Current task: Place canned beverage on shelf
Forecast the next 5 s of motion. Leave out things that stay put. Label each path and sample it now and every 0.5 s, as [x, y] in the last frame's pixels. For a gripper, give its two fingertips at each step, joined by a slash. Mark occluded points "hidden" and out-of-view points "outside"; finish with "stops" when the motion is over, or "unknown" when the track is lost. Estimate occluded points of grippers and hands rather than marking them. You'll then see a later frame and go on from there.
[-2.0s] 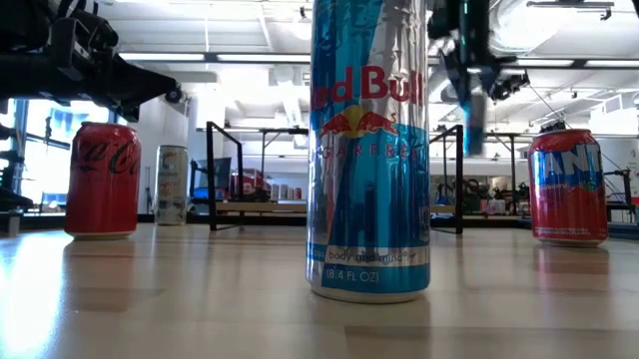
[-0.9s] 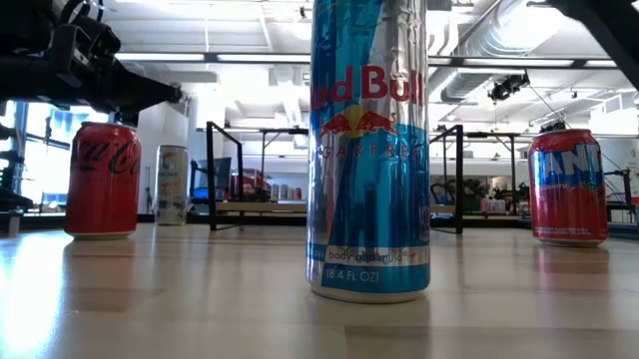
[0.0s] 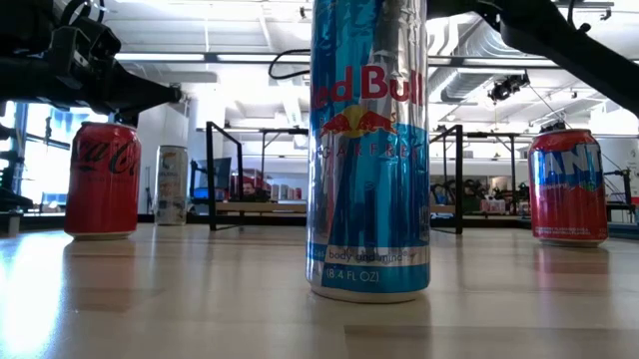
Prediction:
robot's right gripper: [346, 152]/[346, 149] [346, 153]/[345, 150] [344, 152]/[344, 149] [348, 151]/[347, 148] [348, 151]/[349, 148] [351, 147]/[350, 143] [348, 139]/[350, 139] [346, 140]/[348, 140] [345, 140]/[346, 140] stops

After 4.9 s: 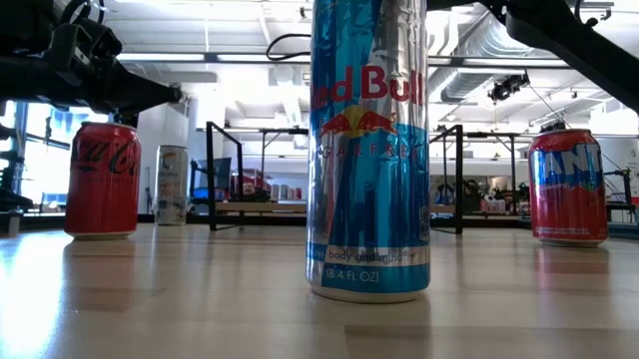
robot's right gripper: [340, 139]/[342, 138] [347, 140]/[347, 140] [339, 138]/[339, 137] [334, 121]/[330, 116] [323, 126]/[326, 119] [322, 149]/[323, 148] [344, 163]/[344, 163] [346, 171]/[346, 171] [352, 174]/[352, 174] [355, 170]/[355, 170] [369, 168]/[369, 168]

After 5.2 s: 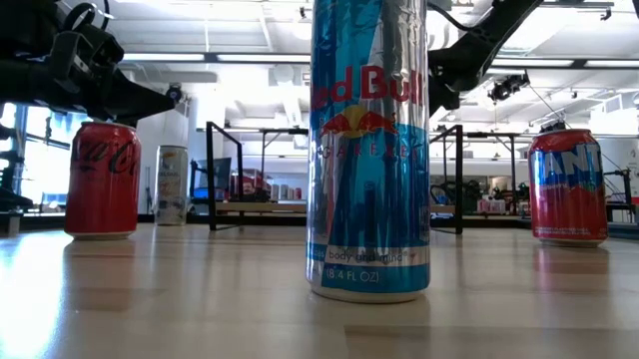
red Coca-Cola can: [103, 181] [103, 181] [103, 181] [103, 181] [103, 181] [103, 181] [102, 181] [100, 177] [132, 139] [237, 91] [275, 142]
robot's left gripper: [174, 105]/[174, 105] [172, 101]/[172, 101] [156, 47]/[156, 47] [129, 56]/[129, 56] [95, 97]/[99, 88] [102, 124]/[111, 110] [110, 135]/[119, 124] [92, 152]/[98, 152] [111, 109]/[106, 100] [247, 66]/[243, 52] [266, 132]/[262, 131]
robot's right gripper: [364, 166]/[364, 166] [350, 139]/[350, 139] [337, 115]/[337, 115] [337, 112]/[337, 112] [337, 112]/[337, 112] [336, 112]/[336, 112] [336, 113]/[336, 113] [337, 113]/[337, 113] [338, 117]/[338, 117] [338, 131]/[338, 131] [338, 124]/[338, 124]

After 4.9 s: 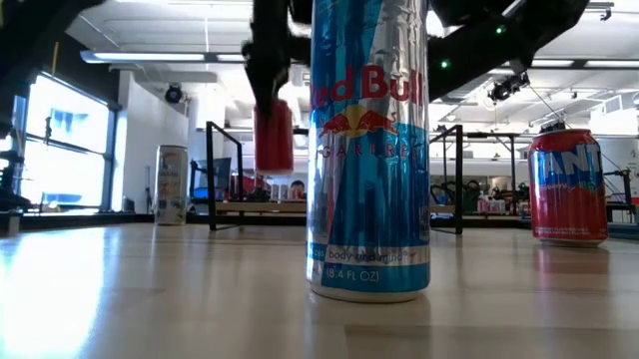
red Coca-Cola can: [274, 138] [280, 159] [287, 169] [291, 171] stops
robot's left gripper: [268, 120]/[263, 119] [273, 147]/[270, 147] [282, 152]/[277, 155] [288, 153]/[283, 156] [288, 150]/[283, 152] [289, 150]/[285, 151] [291, 150]/[286, 150] [289, 118]/[288, 117] [270, 89]/[267, 68] [246, 126]/[247, 113] [267, 130]/[268, 128]

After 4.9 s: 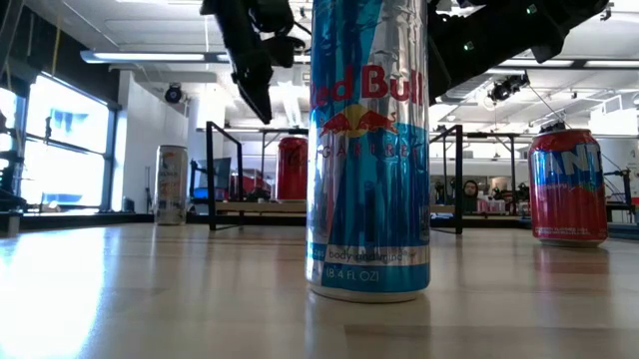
red Coca-Cola can: [293, 170] [293, 170] [298, 171] [298, 171] [310, 172] stops
red and blue Fanta can: [567, 187] [567, 187] [567, 187] [567, 187] [567, 187] [567, 187] [567, 187] [567, 187] [567, 187] [566, 189] [518, 175]
robot's left gripper: [267, 125]/[268, 122] [280, 150]/[280, 150] [286, 157]/[286, 157] [278, 159]/[278, 159] [291, 154]/[291, 154] [292, 124]/[292, 124] [277, 38]/[277, 38] [259, 32]/[259, 32] [259, 23]/[259, 23] [256, 12]/[256, 12] [253, 8]/[253, 8]
robot's right gripper: [342, 116]/[342, 116] [342, 116]/[342, 116] [342, 116]/[342, 116] [344, 120]/[344, 120] [344, 120]/[344, 120] [382, 103]/[382, 103] [463, 78]/[463, 78] [562, 91]/[562, 92] [594, 117]/[603, 125] [549, 132]/[575, 137] [535, 176]/[557, 182]

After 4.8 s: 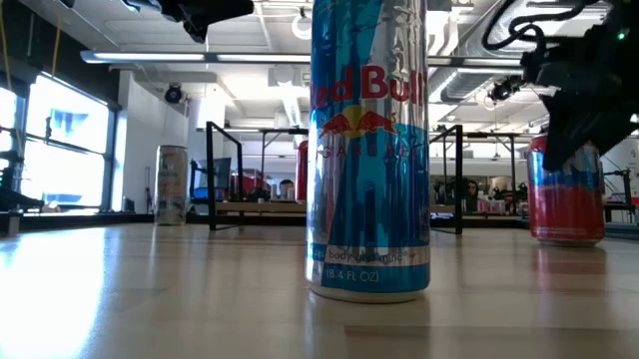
red and blue Fanta can: [565, 189] [447, 153] [329, 117] [268, 141] [262, 167] [262, 168] [262, 168] [262, 168] [266, 170] [268, 171] [271, 172]
robot's left gripper: [254, 8]/[254, 8] [250, 14]/[250, 14] [230, 34]/[230, 34] [205, 34]/[205, 34] [205, 35]/[205, 35] [205, 35]/[205, 35] [204, 37]/[204, 37] stops
robot's right gripper: [548, 171]/[574, 173] [485, 130]/[501, 143] [321, 90]/[340, 103] [257, 132]/[275, 134] [255, 161]/[271, 161] [250, 162]/[271, 164] [247, 114]/[267, 118] [258, 149]/[259, 149] [258, 167]/[259, 167] [257, 161]/[257, 161] [261, 160]/[261, 160]

